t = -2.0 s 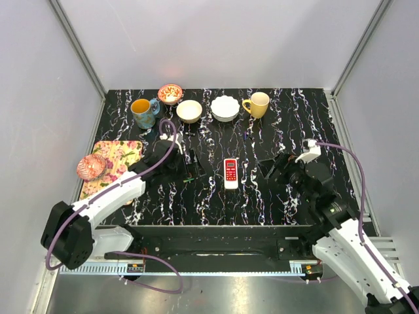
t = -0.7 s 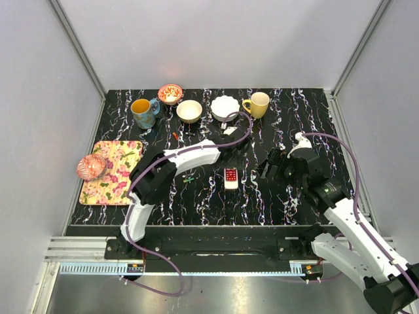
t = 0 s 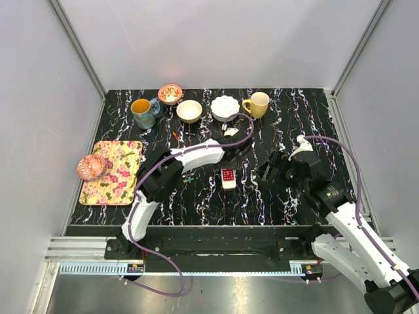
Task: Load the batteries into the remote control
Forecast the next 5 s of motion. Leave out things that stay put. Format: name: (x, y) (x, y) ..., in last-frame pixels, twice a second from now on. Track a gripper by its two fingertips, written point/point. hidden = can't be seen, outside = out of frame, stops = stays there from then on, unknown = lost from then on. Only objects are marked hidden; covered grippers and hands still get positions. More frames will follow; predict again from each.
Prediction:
white remote control with red keypad: (228, 173) (216, 175) (220, 156) (222, 151) (224, 147) (226, 148) (233, 150) (235, 158) (236, 160) stops
small white battery cover: hidden hidden hidden hidden hidden hidden (236, 166) (237, 173) (237, 175) stops
left gripper: (236, 168)/(221, 168) (223, 168)/(209, 169) (225, 149)/(220, 145) (225, 143)/(221, 140) (226, 138)/(222, 136) (228, 138)/(224, 136) (228, 134)/(225, 133) (238, 147)/(232, 144) (241, 151)/(235, 147) (242, 150)/(236, 146) (244, 152)/(238, 148)
right gripper: (257, 171)/(264, 181) (255, 171)/(263, 180) (233, 162)/(235, 166) (229, 160)/(231, 164) (225, 159)/(228, 162) (224, 158)/(228, 161) (228, 162)/(233, 165) (231, 169)/(236, 172) (231, 171)/(236, 174) stops

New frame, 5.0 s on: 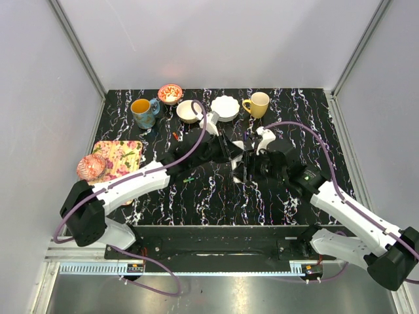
white remote control with red keypad: (238, 162) (213, 159) (208, 153) (202, 149) (198, 149) (197, 149) (197, 149) (197, 149) stops
small white battery cover: (238, 176) (219, 173) (215, 166) (211, 162) stops
left gripper: (244, 152)/(238, 148) (215, 149)/(210, 147) (208, 142)/(203, 142) (202, 139)/(197, 139) (199, 139)/(193, 140) (198, 139)/(193, 140) (197, 138)/(192, 139) (197, 138)/(192, 139) (200, 140)/(195, 141) stops
right gripper: (232, 172)/(237, 176) (228, 167)/(232, 171) (219, 166)/(222, 170) (211, 163)/(216, 167) (207, 157)/(212, 162) (206, 158)/(211, 162) (206, 158)/(211, 162) (207, 158)/(211, 162) (208, 161)/(213, 165) (209, 162)/(214, 166) (209, 165)/(213, 169)

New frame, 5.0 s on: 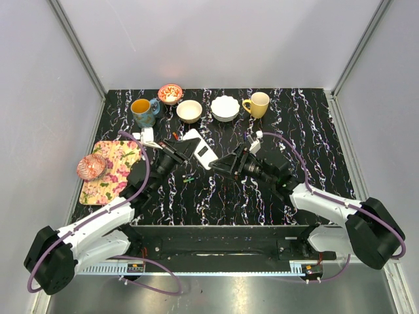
small white battery cover: (209, 162) (209, 164) (209, 164) (209, 163) (209, 162) (211, 163) (212, 164) (211, 163) (211, 162) (213, 166) (221, 199)
right gripper: (209, 165)/(213, 169) (208, 163)/(213, 169) (207, 162)/(213, 167) (207, 161)/(212, 166) (208, 161)/(213, 166) (210, 163)/(214, 168) (210, 164)/(215, 169) (213, 160)/(217, 166) (211, 158)/(216, 163) (212, 157)/(217, 161) (217, 154)/(221, 159)

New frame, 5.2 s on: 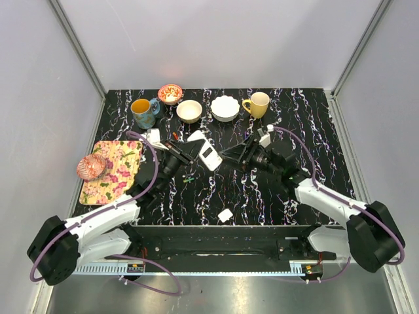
white remote control with red keypad: (205, 150) (204, 156) (207, 159) (210, 161) (211, 164) (212, 165) (212, 164) (202, 165) (189, 170) (188, 177) (185, 177)
left gripper: (205, 140)/(200, 141) (205, 145)/(200, 145) (208, 148)/(203, 147) (212, 150)/(206, 149) (215, 153)/(210, 151) (218, 155)/(212, 152) (218, 155)/(212, 152) (206, 157)/(200, 155) (193, 161)/(187, 160) (192, 168)/(185, 166) (189, 168)/(183, 166)
right gripper: (220, 152)/(223, 158) (222, 157)/(228, 162) (218, 162)/(224, 166) (214, 167)/(219, 170) (214, 170)/(218, 172) (214, 171)/(218, 173) (215, 170)/(219, 173) (227, 167)/(232, 171) (242, 158)/(250, 161) (238, 173)/(247, 171) (225, 207)/(236, 202)

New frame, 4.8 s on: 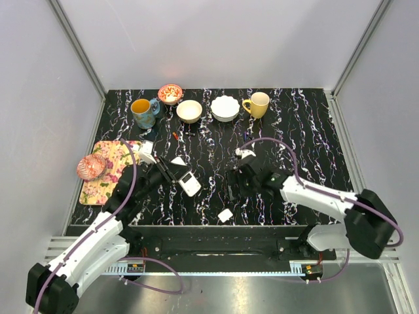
small white battery cover: (225, 215) (225, 215) (225, 215) hidden hidden hidden (245, 174) (255, 177) stops
right gripper: (230, 199)/(240, 195) (219, 220)/(230, 212) (220, 223)/(230, 214) (222, 223)/(229, 214) (226, 216)/(233, 209) (238, 182)/(247, 183) (240, 171)/(250, 180) (250, 173)/(258, 184) (248, 164)/(256, 173) (242, 148)/(250, 151) (240, 141)/(248, 142)

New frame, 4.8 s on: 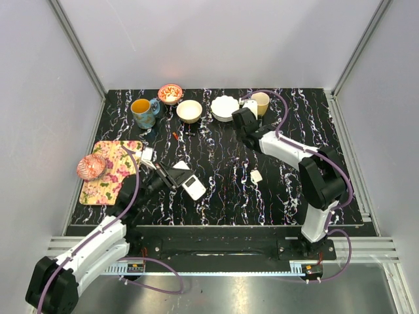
right gripper: (240, 140)/(247, 141) (241, 142)/(248, 143) (246, 142)/(253, 142) (246, 139)/(254, 140) (245, 139)/(253, 139) (245, 140)/(252, 140) (246, 140)/(252, 140) (247, 139)/(253, 140) (235, 153)/(239, 154) (228, 166)/(232, 169) (225, 170)/(229, 173)

